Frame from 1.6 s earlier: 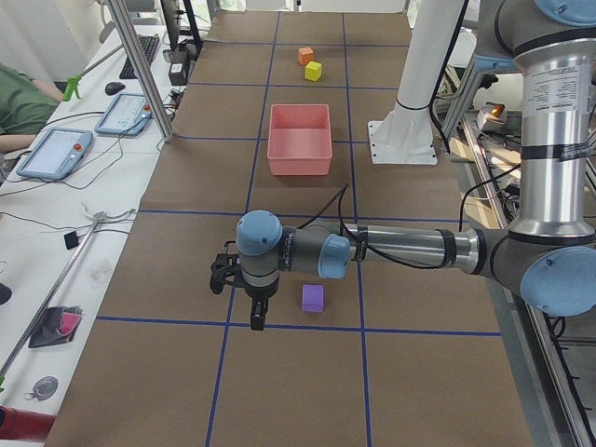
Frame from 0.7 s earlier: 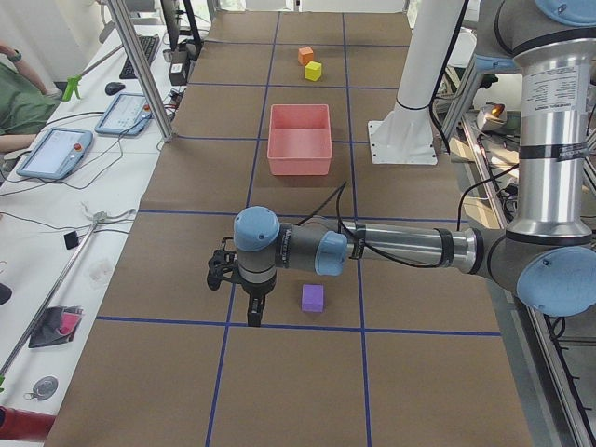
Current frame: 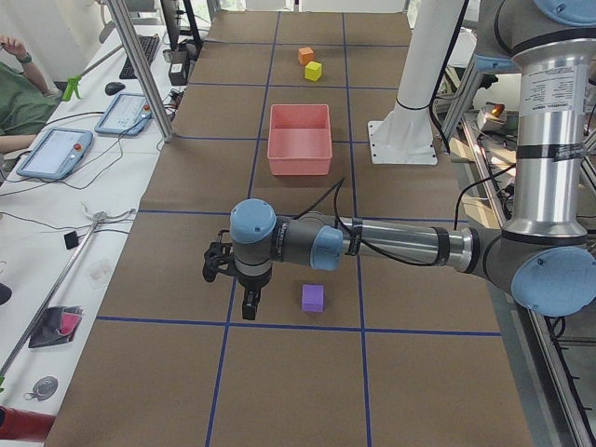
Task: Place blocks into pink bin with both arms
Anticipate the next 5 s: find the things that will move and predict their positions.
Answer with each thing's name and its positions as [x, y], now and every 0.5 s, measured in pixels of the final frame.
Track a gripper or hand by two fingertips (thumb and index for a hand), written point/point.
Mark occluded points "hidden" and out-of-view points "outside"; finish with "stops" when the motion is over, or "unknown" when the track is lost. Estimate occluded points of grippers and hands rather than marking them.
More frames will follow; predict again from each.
pink block: hidden hidden hidden [261, 237] [261, 237] [261, 237] [261, 237] [261, 237] [261, 238] [261, 226] [260, 199]
human hand on the left: outside outside outside [33, 99]/[39, 104] [45, 110]/[51, 115] stops
robot's left gripper: [251, 314]/[258, 282] [240, 287]/[250, 258] [250, 247]/[258, 220] [254, 238]/[264, 216] [249, 233]/[260, 213] [246, 239]/[257, 219] [250, 237]/[260, 218] [251, 243]/[261, 223] [253, 250]/[262, 231] [259, 241]/[265, 228] [256, 210]/[260, 196]

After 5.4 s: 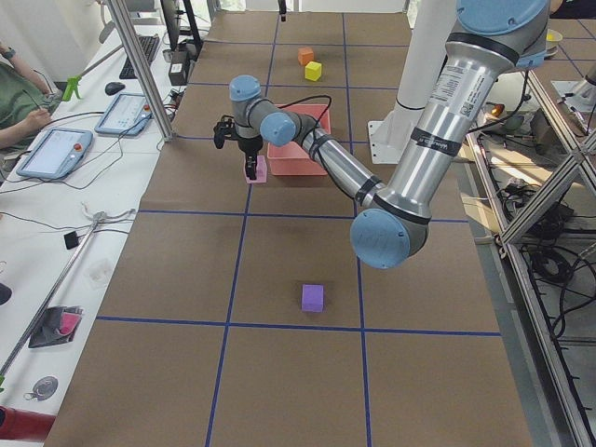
pink block: [256, 169] [269, 141] [282, 117] [284, 115] [289, 115] [294, 115] [296, 121] [299, 126] stops
orange block: [305, 56] [305, 56] [305, 56] [305, 56] hidden hidden hidden hidden hidden hidden [299, 75]
robot's left gripper: [254, 180]/[256, 166] [267, 143]/[266, 131] [282, 126]/[280, 115] [284, 126]/[282, 114] [288, 126]/[286, 115] [294, 123]/[292, 110] [297, 123]/[294, 107] [291, 124]/[290, 107] [281, 160]/[284, 142] [276, 202]/[283, 182] [292, 256]/[299, 231]
robot's right gripper: [285, 21]/[283, 14] [293, 39]/[289, 32] [302, 49]/[298, 41] [307, 56]/[302, 48] [310, 59]/[305, 51] [309, 59]/[306, 53] [307, 57]/[304, 52] [301, 45]/[298, 41] [289, 37]/[287, 34] [290, 50]/[290, 44] [300, 74]/[301, 68]

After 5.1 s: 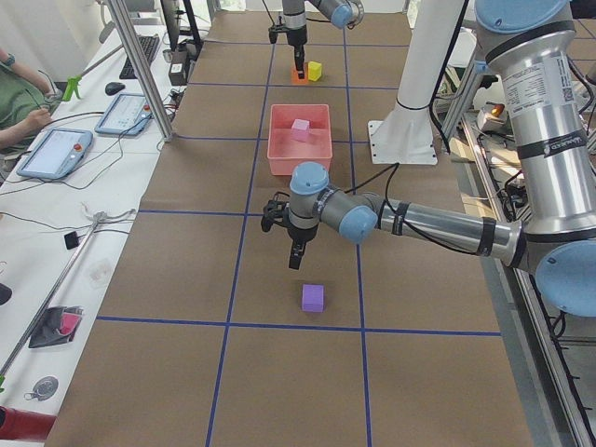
purple block: [313, 298] [313, 298] [313, 298] [313, 298] [313, 298] [313, 298] [313, 298] [313, 298] [310, 277] [306, 251] [299, 192]
orange block: [299, 75] [301, 85] [304, 94] [304, 95] [304, 98] [306, 109] [308, 119] [307, 126] [313, 136] [319, 145] [319, 145]
robot's left gripper: [294, 267]/[301, 242] [295, 300]/[300, 272] [294, 305]/[296, 277] [295, 302]/[297, 275] [300, 304]/[302, 277] [303, 305]/[305, 279] [308, 308]/[311, 282] [310, 308]/[312, 285] [310, 298]/[310, 282] [303, 254]/[302, 239] [283, 178]/[280, 164]
robot's right gripper: [301, 79]/[302, 72] [303, 96]/[304, 89] [305, 100]/[305, 93] [305, 101]/[306, 94] [305, 103]/[305, 96] [306, 112]/[306, 105] [309, 123]/[309, 117] [307, 130]/[307, 123] [306, 129]/[307, 120] [299, 119]/[301, 110] [289, 90]/[291, 79]

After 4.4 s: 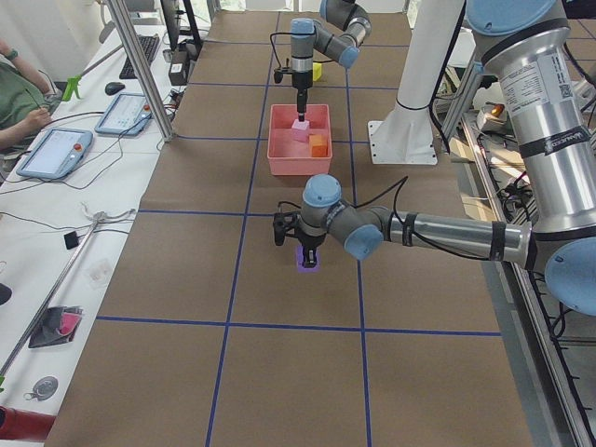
purple block: [307, 259] [300, 200] [293, 142] [295, 132] [299, 131] [302, 132] [305, 144] [306, 153] stops
human hand on the left: [44, 110]/[50, 115] [44, 110]/[50, 115] [44, 110]/[50, 115] [36, 102]/[43, 106] [27, 93]/[34, 96] [20, 85]/[26, 87] [22, 85]/[29, 86] [24, 85]/[31, 85] [22, 84]/[30, 85] [36, 78]/[42, 76] [51, 72]/[56, 68]
robot's left gripper: [305, 264]/[305, 249] [284, 188]/[281, 174] [291, 140]/[286, 128] [297, 135]/[292, 125] [301, 133]/[296, 123] [303, 134]/[298, 124] stops
robot's right gripper: [301, 121]/[303, 113] [289, 94]/[292, 83] [287, 72]/[286, 60] [294, 60]/[292, 50] [299, 58]/[291, 49] [304, 59]/[291, 52] [307, 62]/[294, 56] [308, 63]/[295, 57] [313, 67]/[301, 62] [318, 69]/[306, 64] [320, 71]/[308, 66]

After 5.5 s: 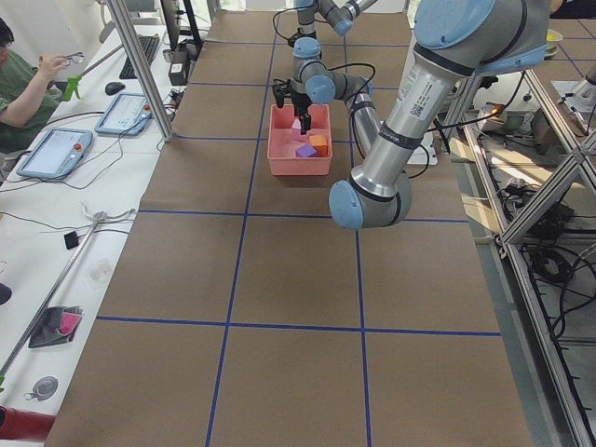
yellow block: hidden hidden [296, 65] [307, 91] hidden hidden hidden [315, 129] stops
human hand on the left: [65, 65]/[69, 59] [100, 77]/[105, 71] [126, 86]/[133, 79] [93, 70]/[98, 66] [67, 57]/[70, 53] [44, 47]/[46, 42] [38, 48]/[42, 45] [33, 49]/[38, 47] [30, 49]/[34, 46] [27, 48]/[30, 45] [24, 48]/[27, 45]
robot's left gripper: [303, 135]/[297, 118] [296, 143]/[295, 126] [284, 174]/[288, 157] [279, 193]/[284, 175] [278, 196]/[283, 178] [278, 198]/[282, 180] [270, 206]/[274, 188] [250, 230]/[261, 211] [240, 271]/[252, 246] [245, 304]/[257, 276] [248, 330]/[261, 298]
robot's right gripper: [316, 69]/[309, 66] [306, 58]/[300, 55] [298, 68]/[296, 64] [307, 93]/[307, 88] [310, 104]/[310, 98] [307, 100]/[307, 90] [298, 68]/[298, 57] [294, 39]/[291, 28] [296, 13]/[293, 5] [296, 11]/[293, 4] [294, 6]/outside

